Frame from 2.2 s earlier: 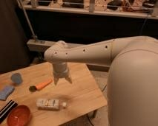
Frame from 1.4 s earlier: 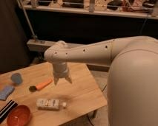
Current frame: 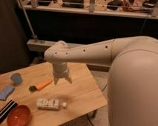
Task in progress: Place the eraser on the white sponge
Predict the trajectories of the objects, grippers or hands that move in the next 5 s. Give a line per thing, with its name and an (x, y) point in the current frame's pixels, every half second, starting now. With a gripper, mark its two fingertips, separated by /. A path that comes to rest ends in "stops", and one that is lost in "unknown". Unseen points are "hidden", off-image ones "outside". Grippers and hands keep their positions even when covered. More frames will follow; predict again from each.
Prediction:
robot's right gripper: (55, 83)/(70, 81) (44, 82)/(58, 75) (32, 92)/(43, 79) (21, 102)/(27, 86) (17, 105)/(22, 89) (11, 105)/(8, 89) (1, 112)/outside outside outside outside outside

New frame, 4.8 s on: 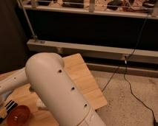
black eraser with white stripes: (6, 112) (6, 112) (6, 112) (6, 110) (4, 104) (2, 98) (1, 93) (0, 92) (0, 93) (1, 94) (1, 94)
robot's right gripper: (0, 119)/outside (0, 124)/outside (2, 122)/outside outside outside outside outside outside outside outside (2, 99)/outside

